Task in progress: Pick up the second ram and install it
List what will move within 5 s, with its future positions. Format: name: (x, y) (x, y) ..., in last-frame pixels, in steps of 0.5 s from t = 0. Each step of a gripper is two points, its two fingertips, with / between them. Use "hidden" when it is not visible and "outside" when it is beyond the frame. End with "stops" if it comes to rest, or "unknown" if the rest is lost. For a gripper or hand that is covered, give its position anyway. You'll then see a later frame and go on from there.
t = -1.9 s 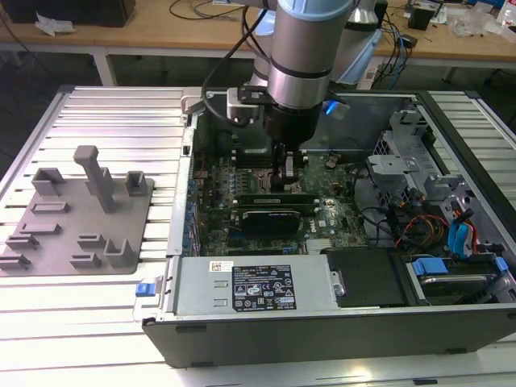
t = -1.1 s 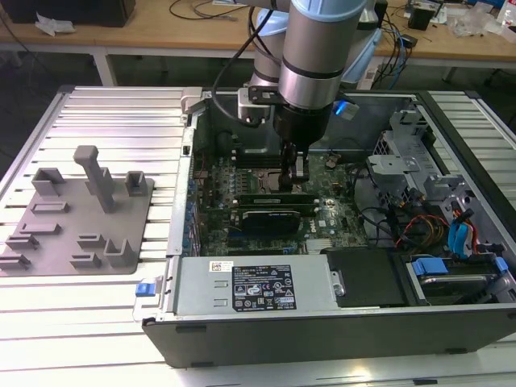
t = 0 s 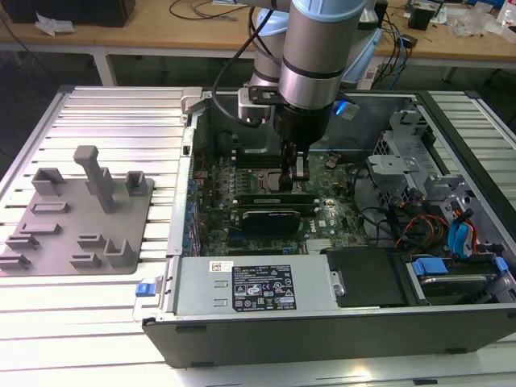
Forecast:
gripper: (282, 196)/(283, 199) (283, 197)/(283, 197) (294, 197)/(294, 197) (303, 199)/(303, 199) (308, 200)/(308, 200) stops

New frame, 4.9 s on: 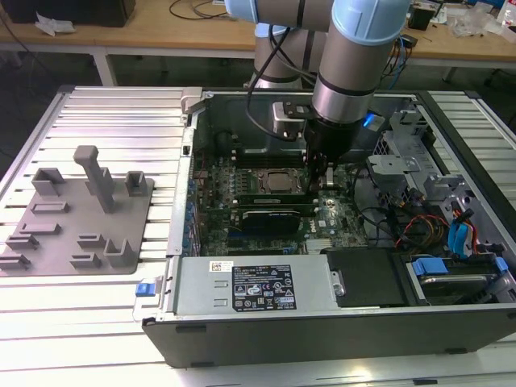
gripper: (307, 204)/(307, 204) (307, 205)/(307, 205) (307, 204)/(307, 204) (308, 200)/(308, 200) (299, 200)/(299, 200) (273, 201)/(273, 201) (262, 201)/(262, 201) (260, 202)/(260, 202) stops

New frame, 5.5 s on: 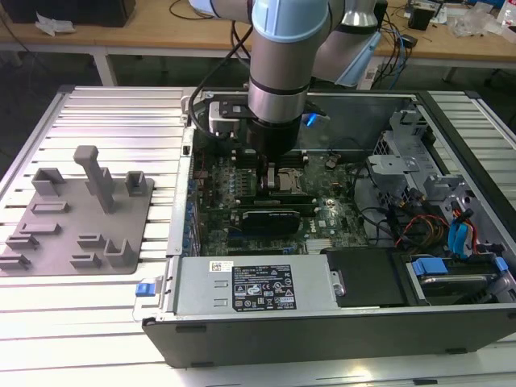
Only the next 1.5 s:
gripper: (260, 205)/(260, 205) (260, 202)/(260, 202) (262, 197)/(262, 197) (278, 197)/(278, 197)

